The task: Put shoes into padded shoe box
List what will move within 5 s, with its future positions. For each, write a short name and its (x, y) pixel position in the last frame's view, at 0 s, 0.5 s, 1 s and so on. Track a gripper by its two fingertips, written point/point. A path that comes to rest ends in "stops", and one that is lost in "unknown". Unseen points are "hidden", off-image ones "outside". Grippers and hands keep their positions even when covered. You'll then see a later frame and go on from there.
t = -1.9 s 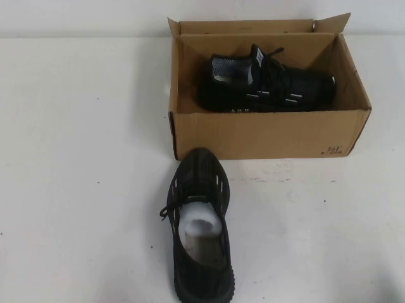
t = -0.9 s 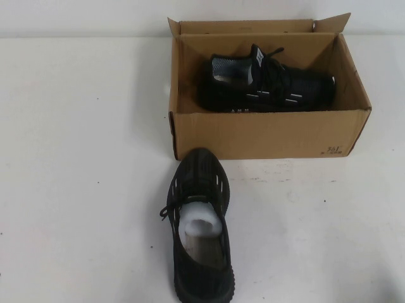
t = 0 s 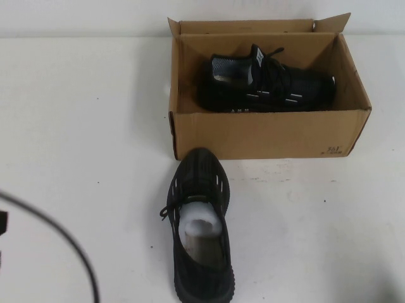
black knit shoe: (201, 227) (201, 227) (201, 227) (201, 227) (201, 227) (201, 227) (201, 227) (200, 226) (207, 198) (256, 77) (278, 62)
robot's left gripper: (3, 221)/(3, 221) (130, 173)/(130, 173) (198, 191)/(199, 205) (206, 201)/(203, 226) (214, 193)/(212, 216) (211, 190)/(209, 210) (213, 193)/(211, 212) (211, 201)/(211, 202) (202, 160)/(202, 160) (254, 24)/(254, 24) (280, 11)/(281, 10)

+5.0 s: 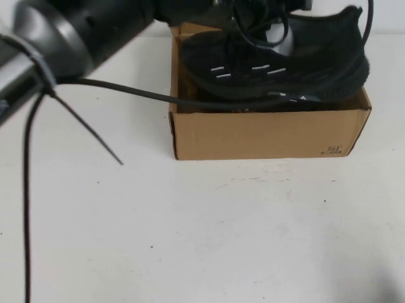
black knit shoe: (278, 62) (285, 65) (279, 76) (274, 78) (279, 78) (279, 79) (280, 79) (277, 88) (273, 99) (274, 102) (281, 94)
robot's left gripper: (280, 11)/(281, 10) (290, 24)/(291, 24) (288, 35)/(288, 35) (281, 42)/(281, 42) (287, 38)/(287, 38) (284, 30)/(284, 30) (287, 34)/(287, 34) (294, 53)/(295, 53) (297, 68)/(297, 68) (300, 79)/(300, 79) (304, 62)/(305, 62)

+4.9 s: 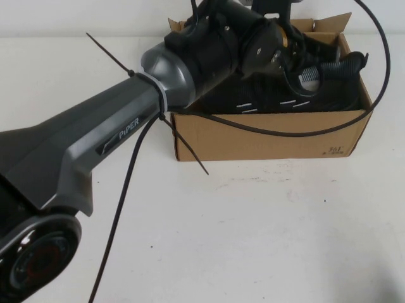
black knit shoe: (283, 92) (274, 104) stops
robot's left gripper: (308, 57)/(308, 57) (294, 89)/(295, 89) (291, 93)/(292, 93) (287, 79)/(311, 82) (237, 45)/(239, 46) (120, 92)/(120, 93) (99, 141)/(99, 141) (96, 117)/(96, 117) outside outside outside

